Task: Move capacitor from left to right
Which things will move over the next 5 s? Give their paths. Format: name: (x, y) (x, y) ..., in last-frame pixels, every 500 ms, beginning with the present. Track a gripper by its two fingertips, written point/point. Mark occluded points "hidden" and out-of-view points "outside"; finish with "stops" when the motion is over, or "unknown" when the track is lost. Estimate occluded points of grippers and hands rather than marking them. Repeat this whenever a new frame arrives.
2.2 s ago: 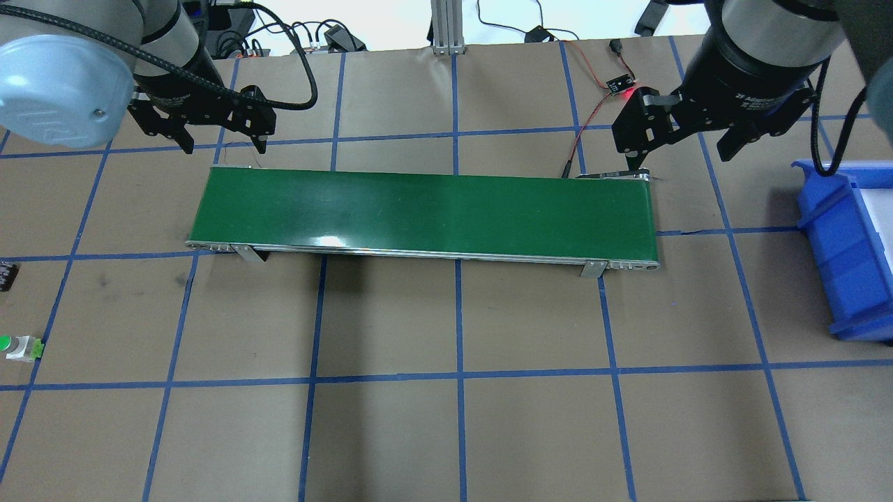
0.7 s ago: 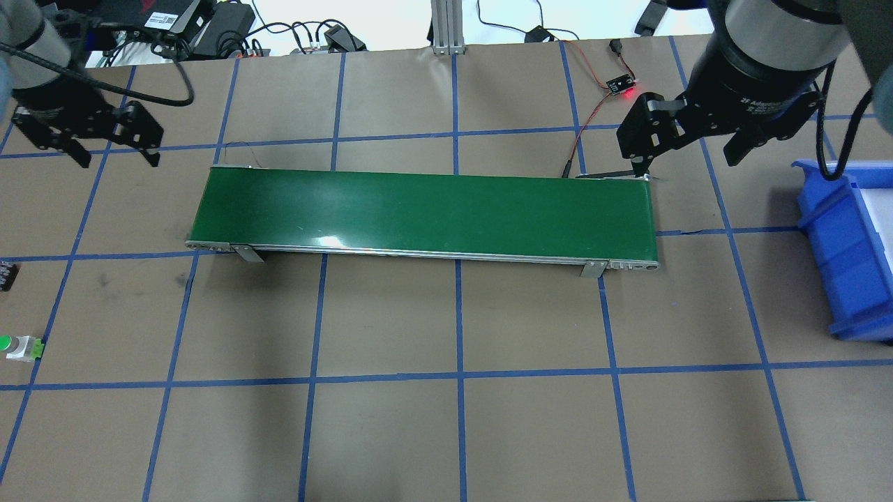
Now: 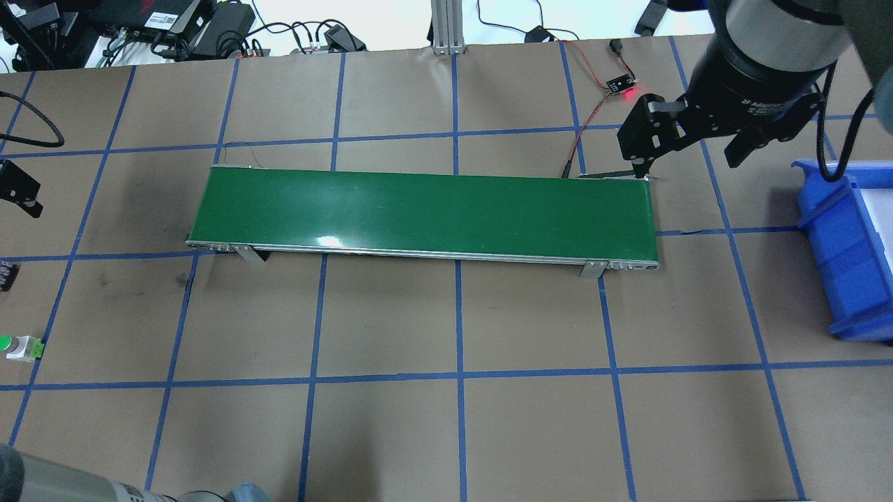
small black capacitor: (6, 276) (6, 276) (6, 276) (6, 276) (6, 276) (6, 276) (6, 276) (6, 276) (6, 276) (4, 275) (16, 261)
robot's left gripper: outside/(39, 215) outside/(11, 250) outside/(14, 272) outside/(19, 268) outside/(23, 272) outside/(27, 270) outside/(28, 271) outside/(28, 272) outside/(26, 273) (3, 270)/(19, 272) outside/(9, 270)

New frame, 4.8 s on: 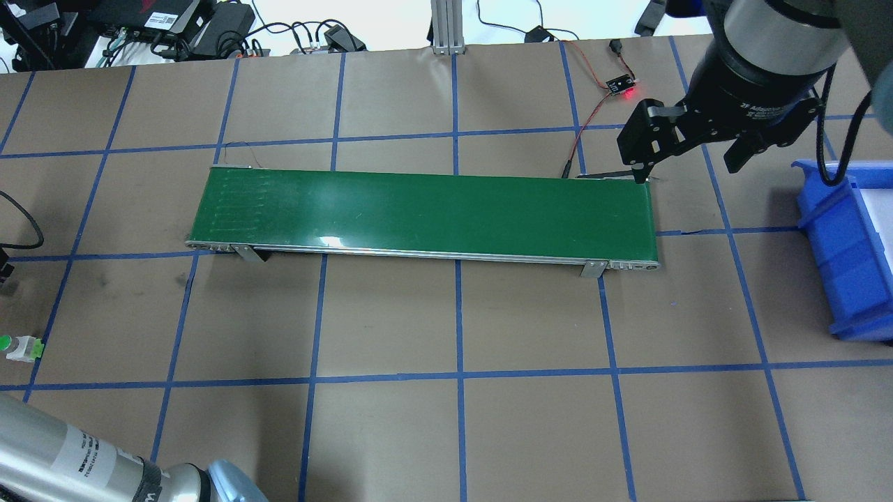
small black capacitor: (1, 272) (41, 241) (81, 210) (136, 203) (157, 199) (181, 195) (209, 191) (229, 188) (237, 190) (245, 189) (257, 187)
robot's left gripper: outside/(12, 274) (11, 237)/(28, 238) (77, 203)/(95, 204) (134, 197)/(152, 196) (153, 193)/(171, 193) (179, 188)/(196, 188) (199, 185)/(217, 184) (223, 183)/(242, 183) (231, 184)/(249, 185) (240, 184)/(257, 184) (240, 169)/(265, 170)

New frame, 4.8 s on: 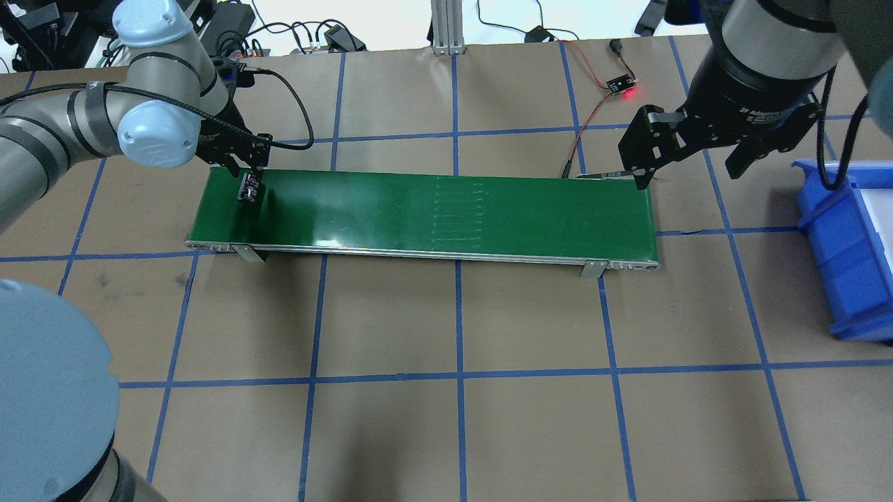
small black capacitor: (250, 187) (270, 188) (296, 190) (322, 192) (343, 192) (367, 194) (392, 195) (416, 195) (439, 195) (463, 196) (486, 197)
robot's left gripper: (240, 175)/(261, 176) (240, 161)/(279, 161) (236, 167)/(291, 165) (199, 160)/(268, 155) (196, 160)/(268, 153) (207, 168)/(278, 158) (214, 169)/(283, 159) (216, 167)/(285, 157) (217, 166)/(285, 157) (217, 160)/(285, 151) (215, 153)/(283, 144)
robot's right gripper: (641, 182)/(726, 173) (641, 182)/(726, 173) (639, 179)/(724, 169) (623, 170)/(703, 162) (593, 185)/(658, 180) (591, 207)/(643, 209) (586, 199)/(634, 202) (584, 199)/(632, 201) (581, 202)/(629, 204) (571, 201)/(619, 204) (555, 198)/(603, 202)

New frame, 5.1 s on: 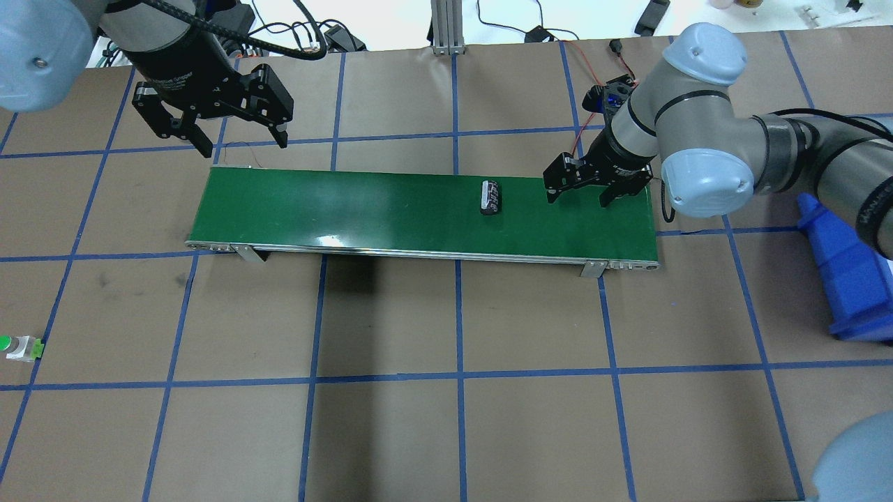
small black capacitor: (490, 197) (512, 198) (535, 200) (559, 200) (602, 186) (664, 163) hidden hidden hidden hidden hidden
robot's right gripper: (554, 198)/(603, 202) (542, 196)/(589, 203) (530, 201)/(576, 209) (546, 211)/(583, 214) (584, 191)/(604, 192) (712, 172)/(732, 168) (884, 187)/outside outside outside (827, 194)/(887, 171) (696, 177)/(769, 162)

